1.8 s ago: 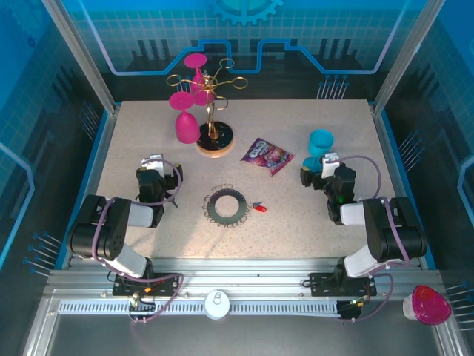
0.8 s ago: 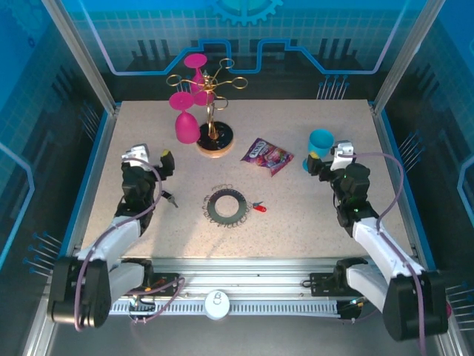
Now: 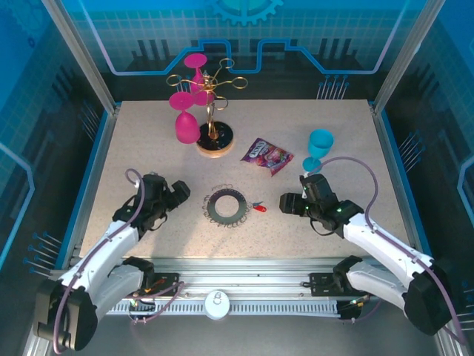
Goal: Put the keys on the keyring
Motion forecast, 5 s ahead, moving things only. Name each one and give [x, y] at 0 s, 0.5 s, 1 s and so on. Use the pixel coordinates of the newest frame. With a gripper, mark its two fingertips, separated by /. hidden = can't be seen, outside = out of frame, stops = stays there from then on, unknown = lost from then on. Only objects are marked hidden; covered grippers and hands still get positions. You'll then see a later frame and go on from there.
metal disc with keyrings: [227, 206] [227, 206] [227, 206] [227, 206] [227, 206] [227, 206] [227, 206] [230, 202] [240, 208] [243, 212] [236, 210]
robot's left gripper: [164, 204]/[184, 190] [186, 214]/[205, 202] [192, 218]/[209, 207] [194, 220]/[210, 210] [194, 220]/[210, 209] [194, 220]/[210, 209] [194, 219]/[210, 208] [189, 210]/[207, 201] [192, 198]/[210, 196] [211, 185]/[221, 196] [227, 192]/[231, 202]
robot's right gripper: [284, 201]/[302, 202] [266, 203]/[278, 203] [245, 189]/[251, 189] [251, 206]/[254, 205] [248, 205]/[252, 204] [247, 206]/[250, 206] [247, 205]/[248, 205] [248, 199]/[249, 199] [245, 201]/[245, 201] [242, 196]/[242, 195] [240, 199]/[240, 198]

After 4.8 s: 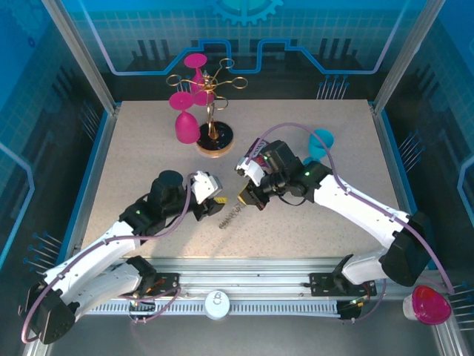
metal disc with keyrings: [235, 211] [238, 209] [238, 212] [236, 212] [233, 212] [234, 213] [234, 219] [236, 217] [237, 215] [232, 221] [235, 221]
robot's left gripper: [221, 188]/[226, 199] [235, 197]/[237, 206] [240, 199]/[241, 205] [240, 202]/[240, 202] [235, 200]/[235, 200] [235, 204]/[235, 204] [235, 205]/[235, 205] [234, 205]/[234, 205] [230, 202]/[231, 210] [232, 206]/[233, 212] [233, 209]/[233, 209]
robot's right gripper: [240, 197]/[240, 197] [241, 198]/[241, 198] [239, 200]/[240, 200] [240, 198]/[243, 190] [251, 201]/[252, 195] [241, 206]/[241, 200] [238, 206]/[238, 204] [238, 205]/[238, 205] [239, 207]/[239, 207] stops

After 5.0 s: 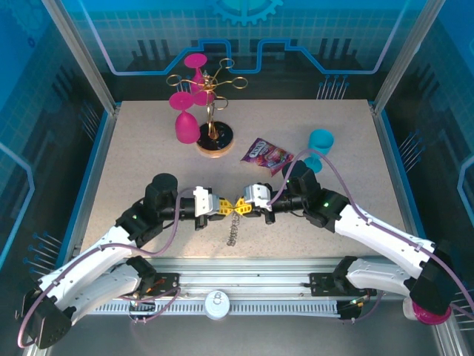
metal disc with keyrings: [235, 221] [234, 222] [234, 222] [233, 222] [233, 222] [232, 221] [230, 218] [210, 202] [162, 187] [141, 180] [131, 182]
key with red tag: [238, 213] [237, 213] [237, 214] [236, 214] [236, 214] [235, 213] [233, 210] [221, 199] hidden hidden hidden
robot's left gripper: [233, 209]/[233, 209] [231, 211]/[231, 211] [231, 211]/[231, 211] [231, 211]/[231, 211] [231, 209]/[231, 212] [231, 211]/[231, 211] [230, 210]/[230, 210] [203, 186]/[203, 187] [156, 173]/[156, 174] [132, 171]/[132, 171] [125, 172]/[126, 172]
robot's right gripper: [237, 209]/[236, 208] [238, 209]/[238, 203] [236, 212]/[236, 206] [235, 211]/[235, 210] [233, 211]/[233, 210] [234, 212]/[234, 207] [235, 212]/[235, 207] [236, 193]/[240, 185] [201, 189]/[207, 186] [180, 194]/[187, 194] [172, 194]/[180, 195]

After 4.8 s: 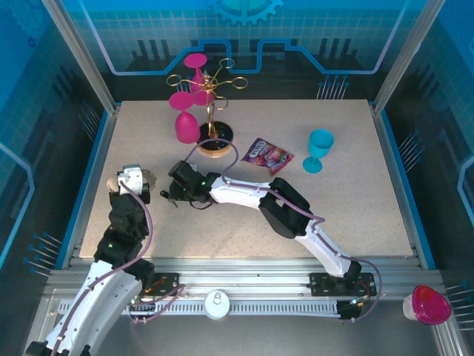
metal disc with keyrings: [131, 182] [130, 182] [135, 182] [165, 186] [182, 195] [198, 204] [208, 210] [208, 210] [209, 211] [214, 215] [222, 220]
key with red tag: hidden hidden hidden hidden hidden hidden [210, 203] [210, 203] [211, 204] [216, 207] [225, 213]
key with black tag: [169, 198] [169, 198] [167, 202] [214, 214] [230, 217] [245, 219] [255, 220] [255, 220] [254, 217] [250, 207] [248, 211]
robot's left gripper: [126, 173]/[126, 173] [125, 172]/[126, 172] [127, 171]/[127, 171] [158, 172]/[158, 173] [198, 189]/[198, 189] [203, 198]/[204, 199] [204, 199]/[204, 199] [204, 199]/[204, 199] [203, 200]/[203, 200] [215, 209]/[215, 209] [225, 208]/[225, 208]
robot's right gripper: [174, 192]/[182, 193] [169, 194]/[175, 195] [172, 196]/[173, 196] [217, 206]/[218, 206] [257, 213]/[257, 213] [254, 213]/[257, 211] [257, 216]/[259, 214] [256, 215]/[258, 214] [257, 214]/[257, 214] [257, 207]/[257, 206] [257, 205]/[257, 204]

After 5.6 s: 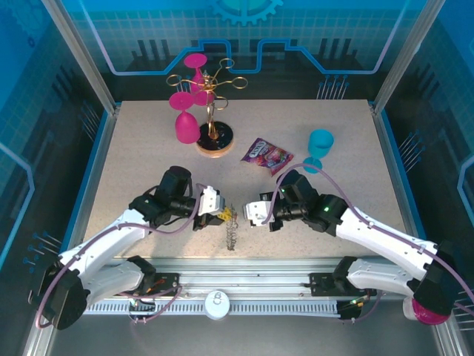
robot's right gripper: [247, 214]/[247, 214] [241, 216]/[241, 216] [237, 216]/[237, 216] [236, 217]/[236, 216] [234, 218]/[234, 217] [234, 214]/[234, 214] [235, 214]/[235, 214] [235, 217]/[235, 217] stops

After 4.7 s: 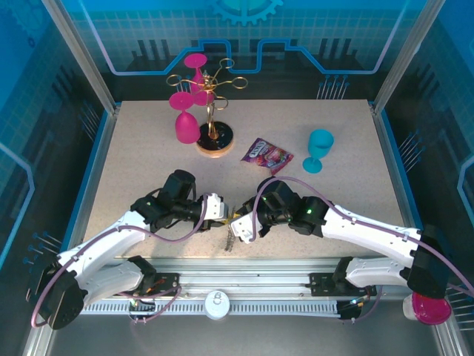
metal disc with keyrings: [232, 228] [232, 228] [232, 225] [232, 220] [236, 222] [238, 222] [237, 218] [234, 220] [235, 219] stops
robot's left gripper: [230, 219]/[230, 219] [229, 217]/[229, 217] [230, 212]/[230, 213] [231, 209]/[231, 209] stops
robot's right gripper: [236, 219]/[236, 219] [235, 217]/[235, 216] [237, 215]/[237, 214] [238, 211]/[238, 211] [241, 216]/[240, 211] [247, 207]/[249, 199] [240, 211]/[240, 203] [238, 210]/[238, 207] [239, 210]/[239, 210] [237, 209]/[237, 209] [245, 215]/[246, 205]

